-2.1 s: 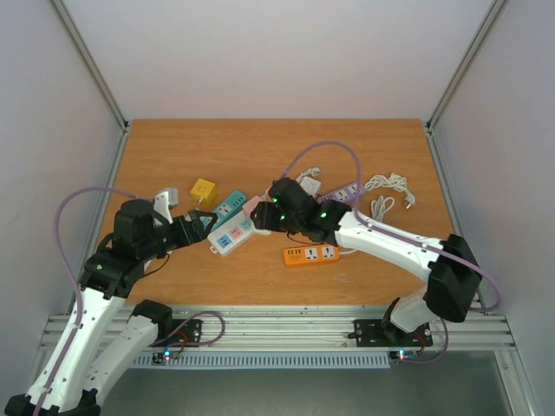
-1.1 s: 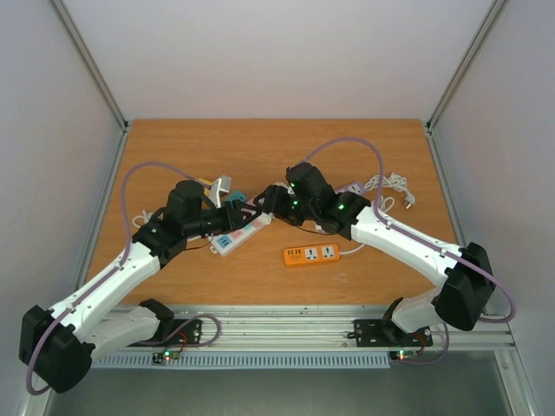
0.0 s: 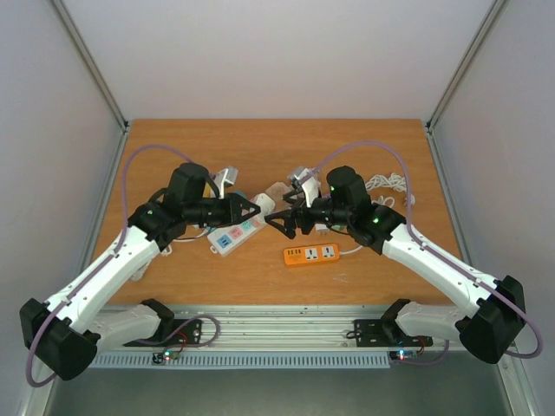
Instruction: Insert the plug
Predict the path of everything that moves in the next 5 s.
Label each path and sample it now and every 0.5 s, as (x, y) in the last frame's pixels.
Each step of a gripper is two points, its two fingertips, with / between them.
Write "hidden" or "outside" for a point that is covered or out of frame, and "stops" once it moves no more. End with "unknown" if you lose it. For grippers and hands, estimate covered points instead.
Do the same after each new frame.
white cube socket adapter: (263, 205) (266, 212) (265, 216) (258, 216) (253, 212) (254, 200) stops
robot's left gripper: (257, 211)/(260, 210) (259, 216)/(262, 216) (256, 218)/(266, 215) (263, 223)/(267, 222) (260, 221)/(264, 221) (259, 208)/(263, 210) (261, 203)/(265, 205) (255, 208)/(258, 210) stops
robot's right gripper: (268, 223)/(279, 191) (262, 234)/(265, 203) (261, 234)/(262, 208) (252, 233)/(252, 206) (255, 236)/(257, 202) (288, 211)/(309, 188) (300, 218)/(324, 204) (293, 221)/(315, 205) stops

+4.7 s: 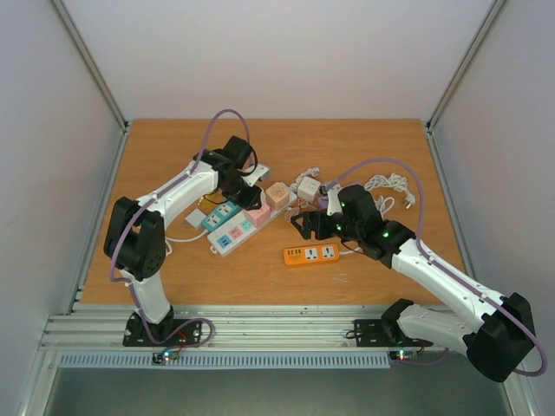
robot's left gripper: (257, 205)/(261, 207) (255, 205)/(259, 207) (255, 206)/(259, 209) (250, 196)/(259, 201) (254, 199)/(257, 201) (253, 201)/(257, 203) (243, 196)/(259, 206) (201, 175)/(235, 185) (185, 210)/(219, 213) stops
robot's right gripper: (292, 223)/(313, 207) (292, 223)/(313, 207) (292, 223)/(313, 207) (292, 223)/(313, 207) (292, 223)/(313, 206) (292, 224)/(313, 207) (296, 223)/(320, 208) (301, 212)/(329, 205) (294, 184)/(325, 182) (295, 175)/(323, 172) (300, 180)/(325, 176)

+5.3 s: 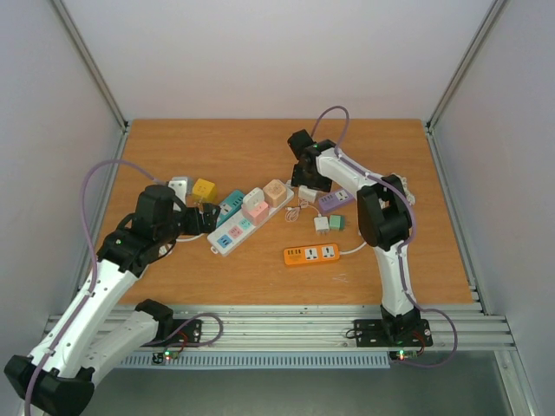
white cube adapter with cartoon print: (308, 191) (308, 191) (298, 181) (273, 180) (255, 179) (256, 186) (259, 204) (261, 222) (259, 229) (255, 231) (249, 229)
robot's left gripper: (187, 207)/(219, 208) (186, 207)/(219, 208) (195, 204)/(225, 207) (226, 191)/(242, 189) (249, 189)/(252, 177) (255, 187)/(255, 177) (254, 208)/(260, 200) (253, 229)/(262, 225) (252, 232)/(261, 229) (249, 235)/(260, 230) (212, 226)/(234, 221)
robot's right gripper: (300, 183)/(322, 180) (301, 181)/(319, 178) (294, 170)/(312, 168) (272, 171)/(280, 170) (257, 173)/(260, 173) (259, 174)/(264, 172) (270, 206)/(282, 178) (267, 242)/(270, 201) (260, 251)/(258, 215) (253, 241)/(252, 219) (247, 234)/(250, 212)

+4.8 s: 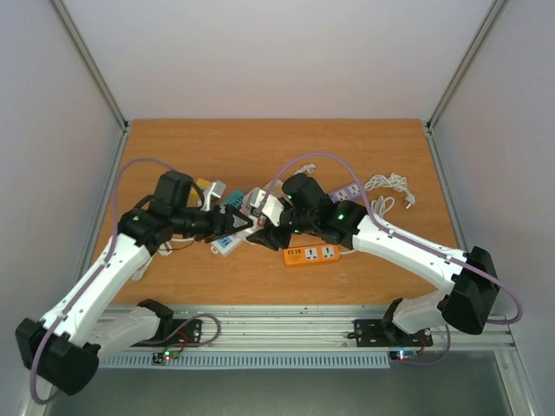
white cube adapter with cartoon print: (252, 230) (241, 227) (235, 224) stops
robot's left gripper: (236, 229)/(253, 224) (165, 228)/(195, 224) (155, 230)/(187, 226) (158, 231)/(190, 227) stops
robot's right gripper: (250, 238)/(250, 215) (241, 234)/(249, 215) (226, 228)/(236, 212) (228, 230)/(238, 214) (228, 230)/(238, 214) (227, 233)/(236, 217) (227, 234)/(236, 217) (227, 234)/(236, 217) (227, 243)/(239, 220) (246, 232)/(265, 207) (310, 212)/(331, 203)

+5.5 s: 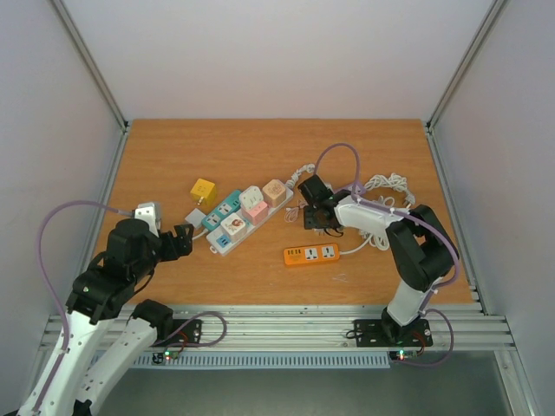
small white charger plug with pink cable: (322, 225) hidden hidden (307, 203) (306, 206) (304, 204) (303, 203) (299, 203) (298, 203) hidden hidden
robot's left gripper: (161, 230)/(193, 226) (160, 230)/(193, 226) (167, 230)/(200, 229) (221, 220)/(241, 219) (282, 209)/(302, 217) (296, 202)/(311, 210) (301, 205)/(307, 208) (298, 202)/(303, 209) (294, 202)/(299, 212) (255, 185)/(279, 201) (230, 184)/(257, 196)
robot's right gripper: (309, 220)/(325, 213) (309, 223)/(323, 217) (307, 203)/(320, 199) (301, 199)/(314, 197) (296, 200)/(306, 202) (297, 197)/(306, 200) (294, 198)/(305, 203) (295, 196)/(309, 199) (294, 199)/(302, 200) (301, 178)/(313, 171) (335, 176)/(347, 170)

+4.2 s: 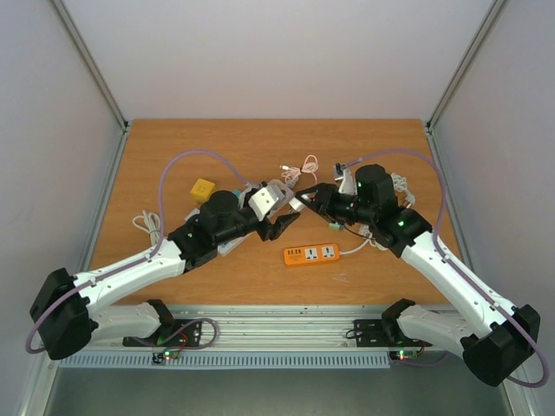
small white charger plug with pink cable: (297, 204) hidden hidden hidden (341, 194) (341, 193) (337, 195) hidden hidden (316, 200) (316, 198)
purple power strip: hidden (342, 196) (342, 196) (342, 196) (342, 196) (342, 196) (337, 199) (327, 202) (316, 204) stops
robot's left gripper: (285, 192)/(299, 213) (239, 182)/(265, 195) (230, 187)/(257, 198) (232, 189)/(258, 199) (235, 191)/(262, 201) (235, 192)/(262, 202) (235, 192)/(262, 202) (234, 192)/(261, 201) (233, 191)/(260, 200) stops
robot's right gripper: (296, 197)/(305, 196) (310, 176)/(323, 169) (340, 179)/(352, 174) (339, 189)/(350, 184) (340, 186)/(352, 181) (340, 184)/(352, 179) (338, 186)/(349, 182) (319, 192)/(331, 188) (312, 197)/(324, 191) (311, 198)/(323, 193) (304, 203)/(331, 190)

